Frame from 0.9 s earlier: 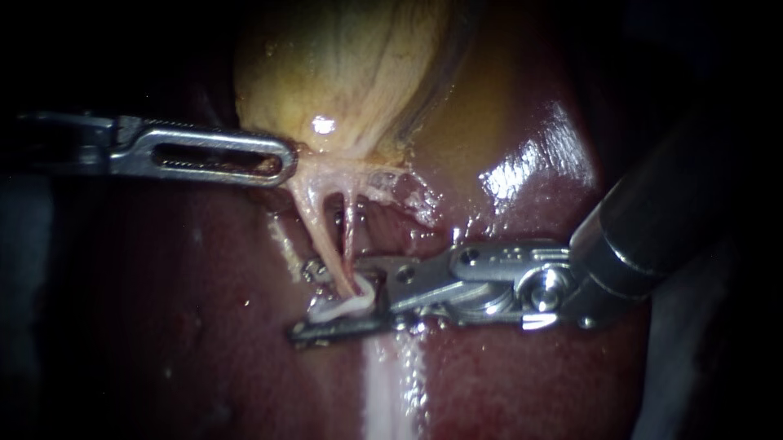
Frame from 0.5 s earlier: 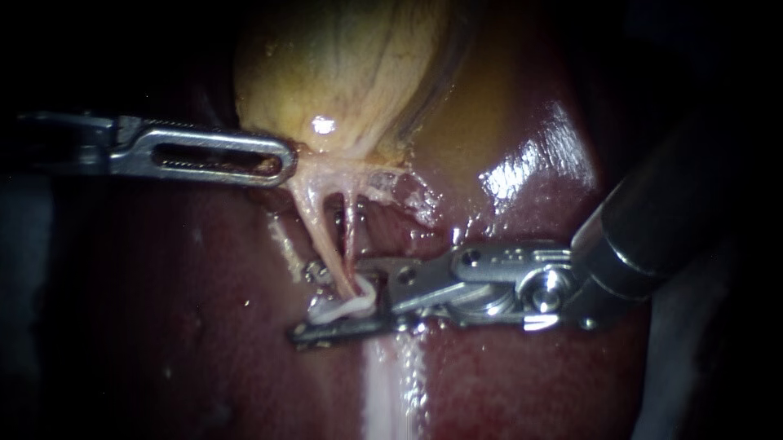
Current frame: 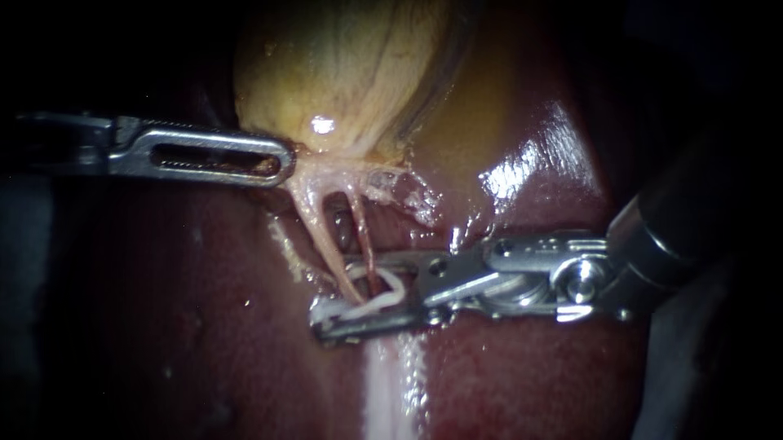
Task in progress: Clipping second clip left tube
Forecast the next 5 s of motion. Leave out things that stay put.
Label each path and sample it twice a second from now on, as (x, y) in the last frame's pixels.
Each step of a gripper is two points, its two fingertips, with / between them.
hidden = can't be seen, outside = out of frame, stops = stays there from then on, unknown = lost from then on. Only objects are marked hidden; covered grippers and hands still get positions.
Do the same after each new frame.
white surgical clip: (371, 292) (394, 287) (408, 283) (417, 280) (416, 284) (415, 294) (416, 295) (421, 286) (426, 284) (413, 296) (389, 298)
right gripper: (335, 263)/(313, 331) (354, 260)/(340, 330) (370, 257)/(355, 326) (379, 254)/(365, 324) (378, 257)/(363, 328) (374, 265)/(360, 337) (375, 266)/(361, 339) (382, 257)/(367, 329) (385, 255)/(373, 327) (370, 268)/(358, 342) (346, 270)/(333, 343)

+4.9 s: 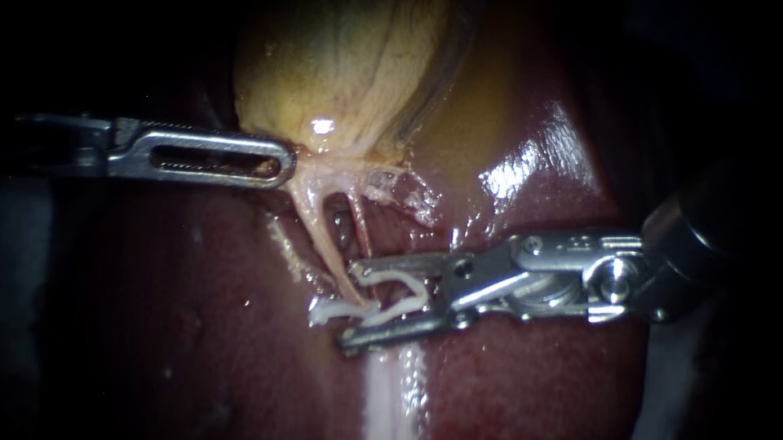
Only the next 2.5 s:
white surgical clip: (394, 298) (368, 299) (349, 304) (335, 307) (328, 305) (324, 302)
right gripper: (350, 270)/(338, 343) (333, 268)/(314, 341) (311, 275)/(295, 347) (295, 281)/(282, 350) (286, 289)/(278, 336) (278, 298)/(275, 317)

